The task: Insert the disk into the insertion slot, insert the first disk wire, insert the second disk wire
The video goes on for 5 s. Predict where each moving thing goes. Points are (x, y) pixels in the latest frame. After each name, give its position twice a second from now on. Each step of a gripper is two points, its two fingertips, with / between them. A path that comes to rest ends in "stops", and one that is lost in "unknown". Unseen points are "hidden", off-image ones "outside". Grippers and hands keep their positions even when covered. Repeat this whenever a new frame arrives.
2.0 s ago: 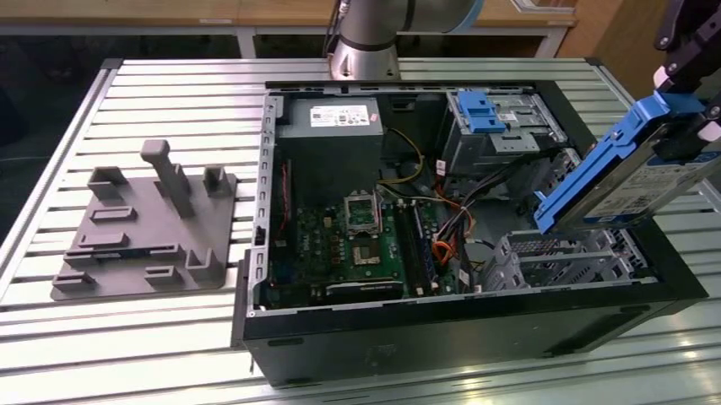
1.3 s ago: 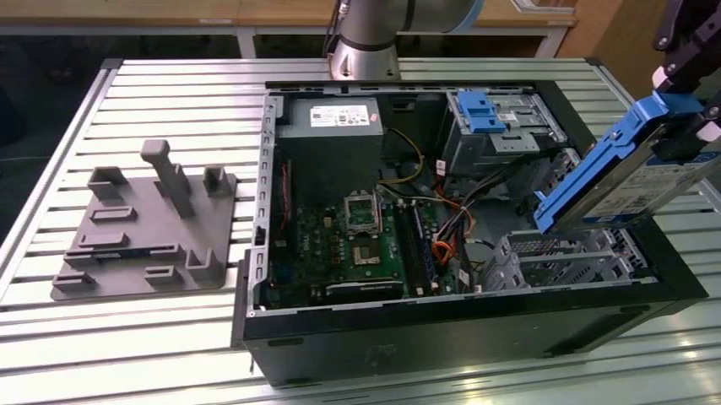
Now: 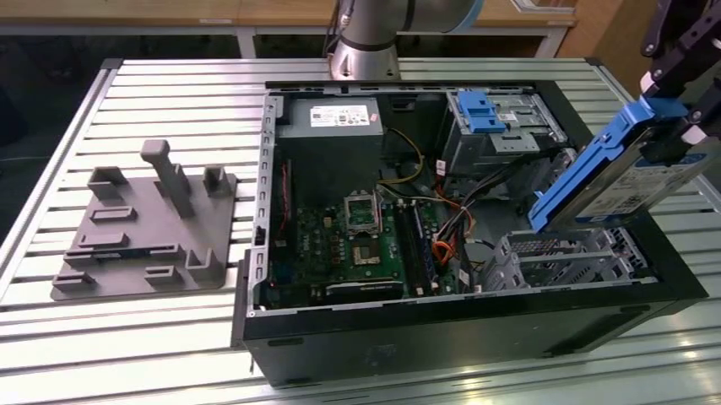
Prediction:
hard disk in blue caddy: (633, 168) (630, 171) (626, 174) (625, 175) (624, 177) (623, 179) (620, 181) (617, 184) (615, 186) stops
gripper: (632, 124)/(653, 151) (629, 128)/(648, 155) (625, 132)/(644, 158) (623, 134)/(642, 160) (621, 136)/(640, 163) (620, 139)/(638, 165) (617, 141)/(635, 167) (614, 143)/(632, 170) (612, 146)/(630, 172) (610, 148)/(628, 174) (609, 150)/(626, 176)

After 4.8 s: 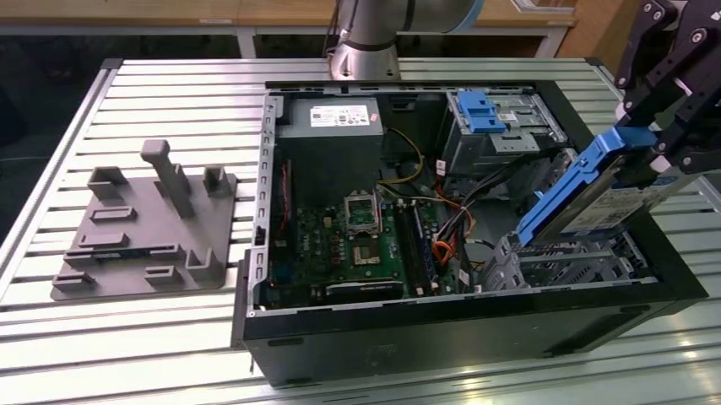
hard disk in blue caddy: (613, 189) (611, 191) (610, 192) (609, 193) (607, 195) (606, 196) (605, 198) (603, 200) (600, 203) (598, 205) (595, 208)
gripper: (609, 149)/(627, 176) (607, 152)/(625, 178) (606, 154)/(623, 180) (604, 156)/(621, 182) (603, 157)/(620, 183) (602, 159)/(619, 185) (600, 161)/(617, 187) (598, 164)/(615, 189) (595, 168)/(611, 193) (592, 171)/(608, 197) (589, 176)/(604, 202)

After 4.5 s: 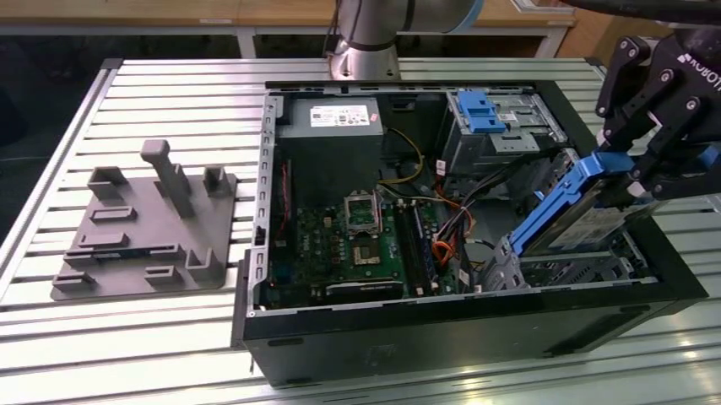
hard disk in blue caddy: (598, 205) (595, 208) (592, 210) (589, 213) (577, 226) (552, 255) (542, 267) stops
gripper: (592, 171)/(608, 197) (589, 176)/(604, 202) (584, 182)/(599, 207) (580, 188)/(594, 213) (576, 193)/(590, 218) (573, 187)/(594, 224) (572, 184)/(596, 226) (572, 184)/(596, 227) (572, 184)/(596, 227) (572, 185)/(596, 227) (575, 193)/(601, 235)

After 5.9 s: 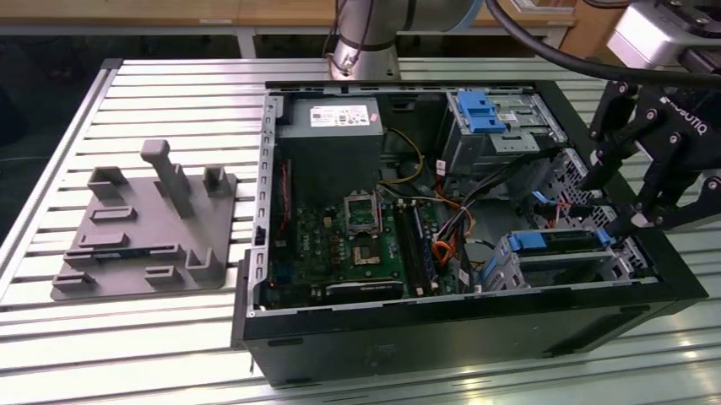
gripper: (588, 189)/(615, 229) (587, 180)/(612, 216) (582, 177)/(608, 211) (581, 178)/(609, 209) (579, 180)/(605, 211) (581, 181)/(605, 211) (585, 184)/(609, 213) (589, 188)/(613, 216) (587, 196)/(600, 212) stops

